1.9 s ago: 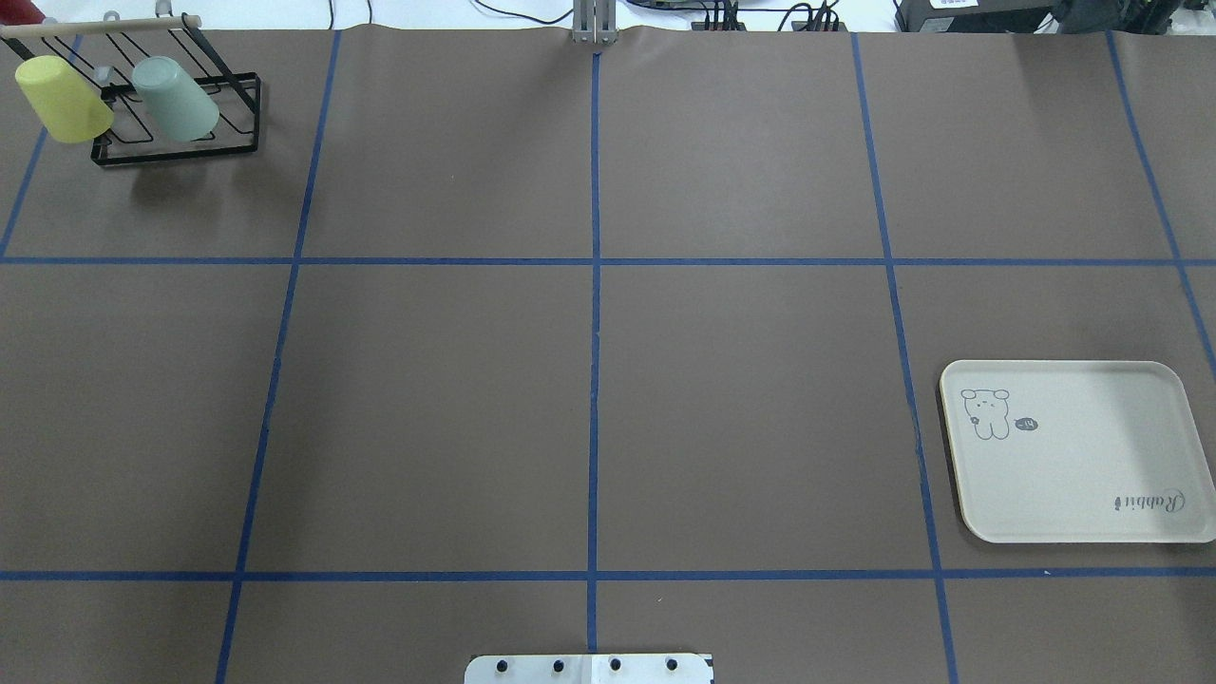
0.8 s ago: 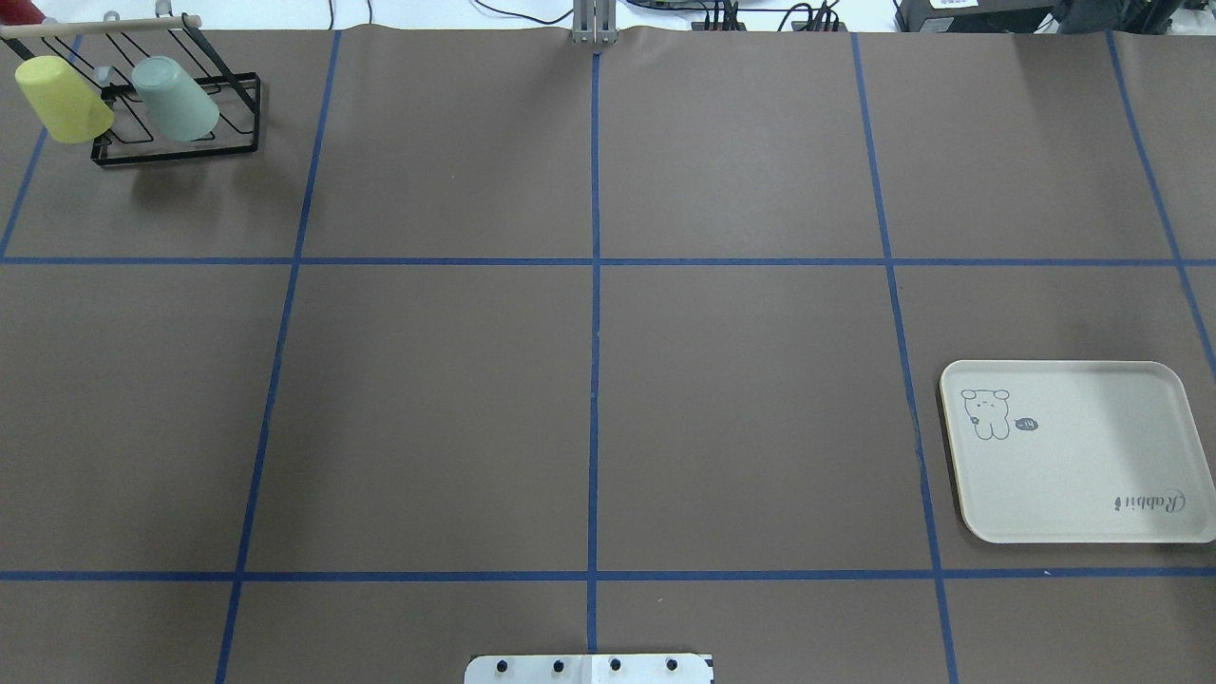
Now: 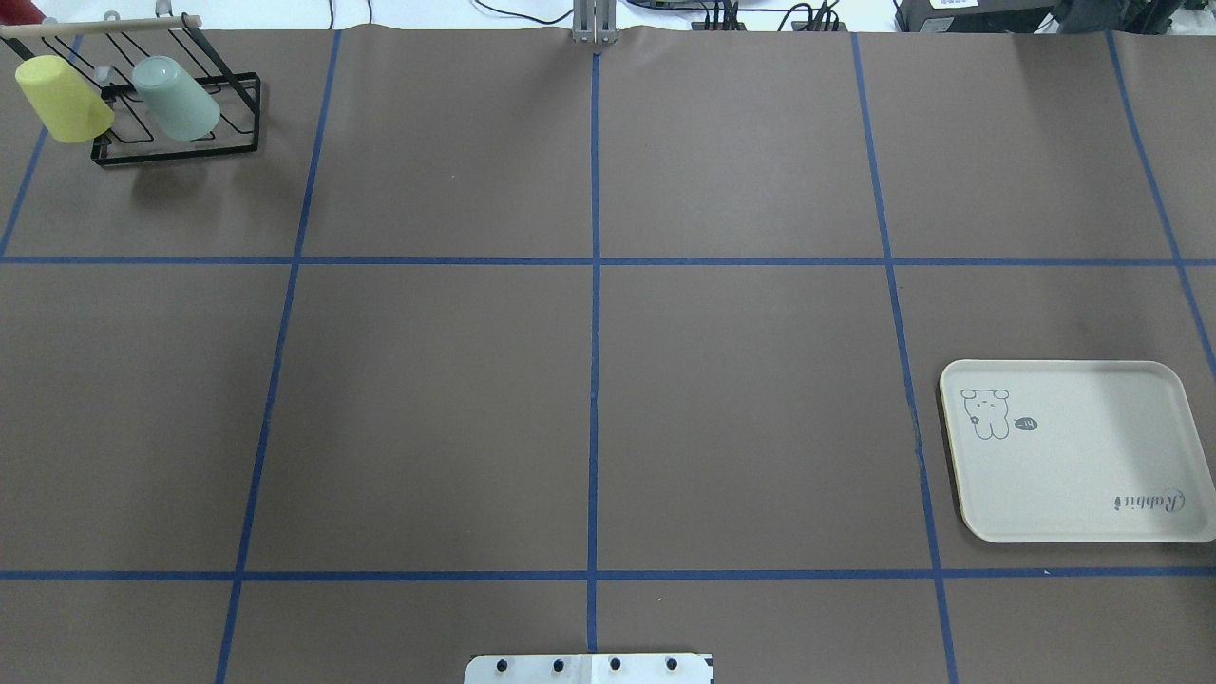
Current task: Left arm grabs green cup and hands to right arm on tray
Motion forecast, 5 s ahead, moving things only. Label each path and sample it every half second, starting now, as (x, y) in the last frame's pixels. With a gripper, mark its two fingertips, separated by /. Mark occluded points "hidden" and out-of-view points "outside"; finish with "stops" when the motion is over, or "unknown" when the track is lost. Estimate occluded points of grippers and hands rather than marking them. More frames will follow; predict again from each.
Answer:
robot's left gripper: outside outside/(77, 17) outside/(148, 29) (100, 7)/(165, 39) (110, 30)/(173, 61) (111, 49)/(173, 79) (123, 65)/(184, 93) stops

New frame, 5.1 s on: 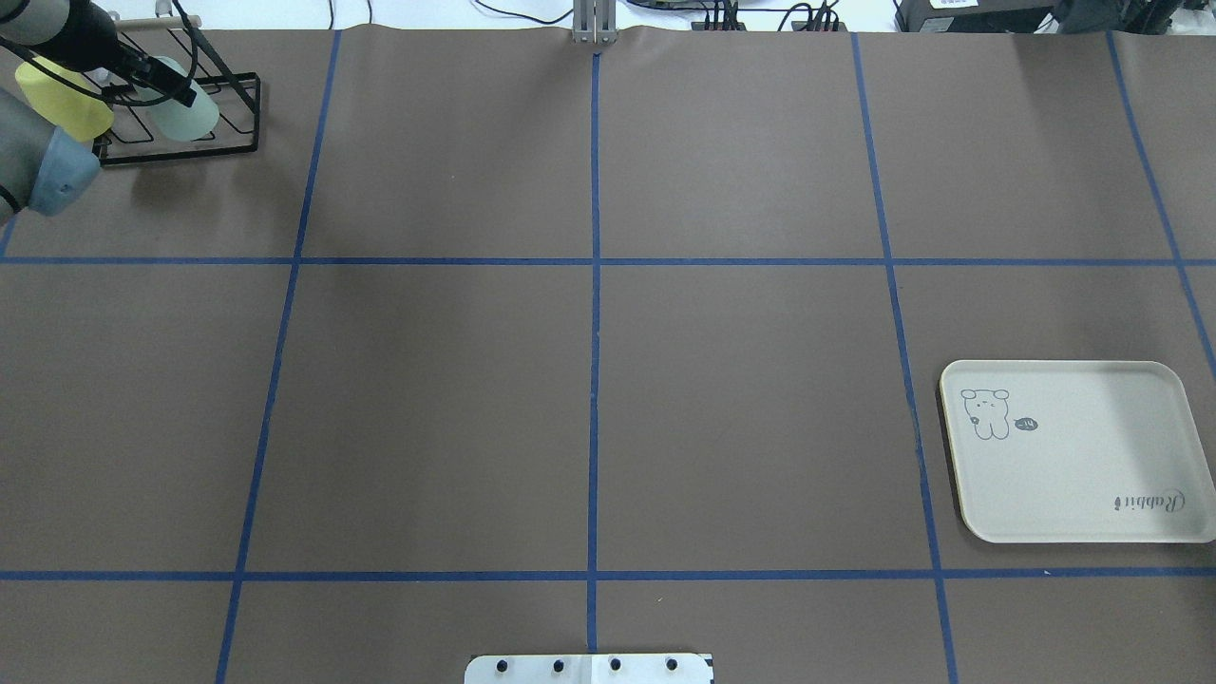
pale green cup: (175, 99) (175, 98) (176, 96) (164, 80) (127, 51) (111, 26) (135, 6) (190, 0) (283, 28) (389, 70) (454, 99)
robot's left gripper: (123, 73)/(181, 98) (125, 73)/(179, 97) (127, 72)/(169, 90) (111, 43)/(154, 61) (75, 24)/(115, 38) (47, 5)/(85, 12) outside outside (225, 24)/outside (337, 83)/(365, 24) (438, 143)/(460, 68)
robot's right gripper: outside outside outside outside outside outside outside outside (1186, 76)/outside (1180, 22)/(1183, 74) outside/(1127, 62)

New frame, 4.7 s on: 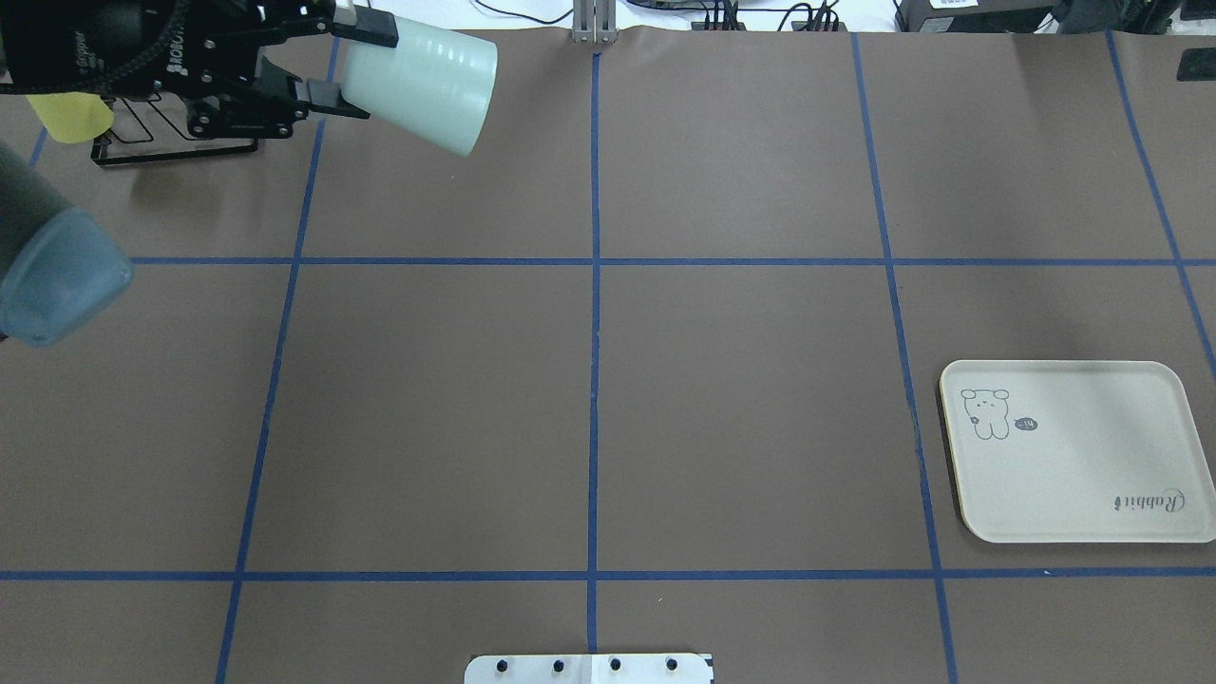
pale green cup: (420, 82) (469, 107) (517, 132) (554, 151) (559, 156) (562, 161) (565, 171) (569, 186) (573, 200) (577, 208) (581, 213)
robot's left gripper: (372, 101)/(396, 36) (449, 151)/(470, 71) (480, 161)/(501, 67) (499, 180)/(524, 88) (503, 183)/(528, 93) (505, 187)/(531, 97) (509, 197)/(535, 109) (509, 206)/(536, 117) (516, 226)/(544, 139) (520, 237)/(548, 150) (523, 242)/(551, 155)
robot's right gripper: (1178, 7)/(1174, 65) outside/(1094, 69) (1047, 41)/(971, 118) (920, 67)/(841, 148) (757, 100)/(704, 184) (693, 133)/(646, 211) (677, 118)/(630, 196) (666, 120)/(626, 190) (665, 118)/(625, 186) (659, 119)/(624, 181) (642, 132)/(621, 172)

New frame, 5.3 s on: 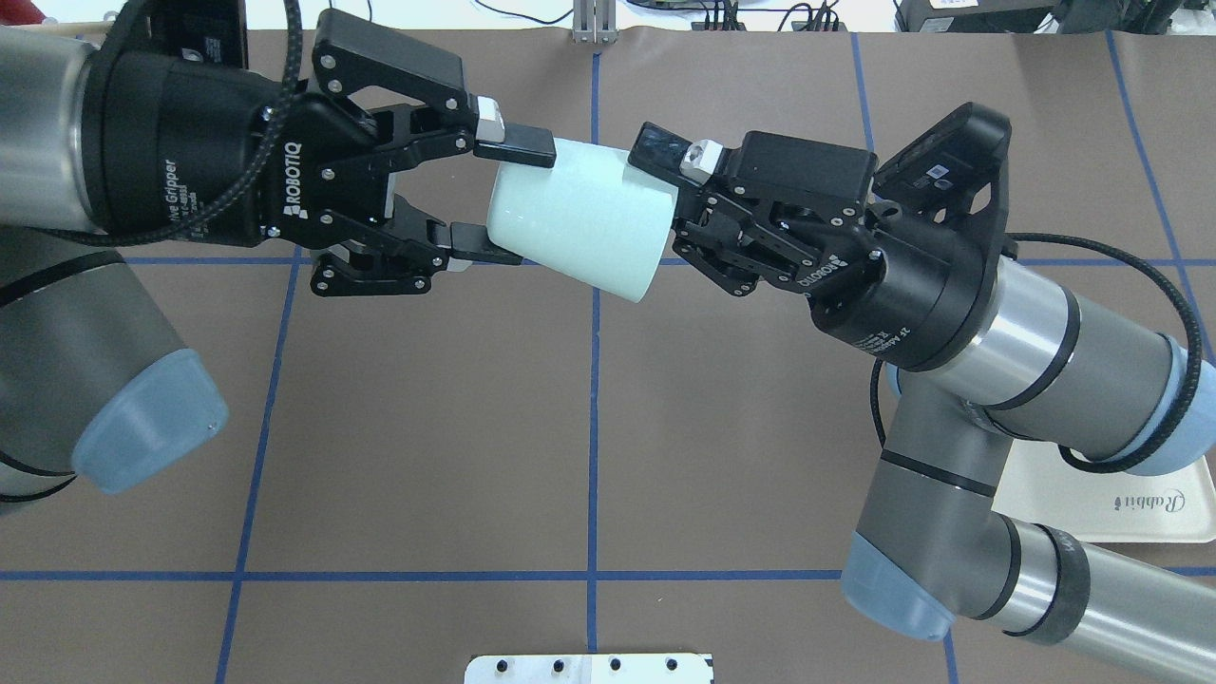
pale green cup: (583, 217) (603, 201) (609, 194) (631, 149) (699, 121) (820, 143) (941, 164) (1055, 193) (1131, 255) (1163, 315) (1112, 360)
robot's left gripper: (525, 241)/(554, 154) (503, 246)/(546, 135) (487, 242)/(529, 143) (450, 227)/(490, 153) (403, 201)/(459, 154) (313, 183)/(380, 170) (117, 169)/(190, 190) outside/(2, 244) outside outside outside
robot's right gripper: (637, 139)/(621, 171) (630, 158)/(628, 162) (634, 150)/(632, 154) (639, 106)/(639, 110) (694, 79)/(695, 82) (801, 72)/(803, 75) (939, 110)/(942, 111) (1046, 197)/(1050, 197) (1122, 257)/(1126, 257) (1139, 318)/(1143, 318) (1078, 352)/(1082, 351)

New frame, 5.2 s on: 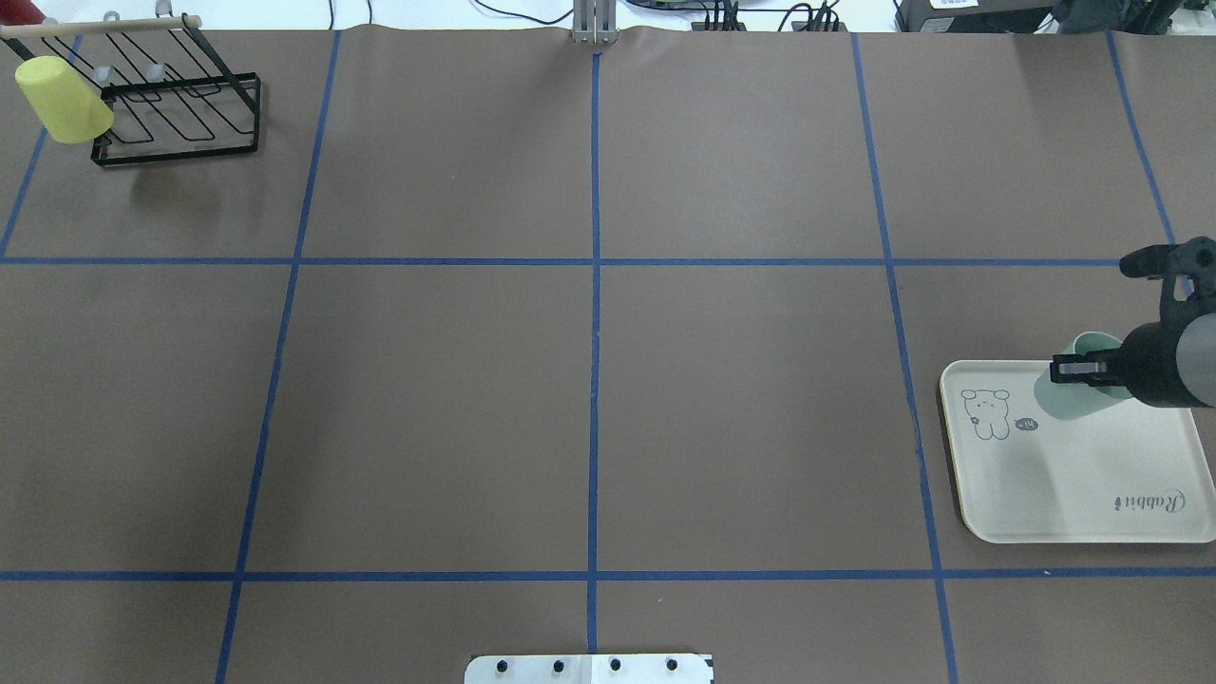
pale green cup: (1085, 376) (1070, 409) (1067, 433) stops
robot's right gripper: (1052, 369)/(1056, 369) (1033, 411)/(1037, 411) (1029, 429)/(1033, 429) (1007, 428)/(1036, 429) (1003, 394)/(1082, 398) (1073, 339)/(1150, 333) (1194, 288)/outside outside outside outside outside

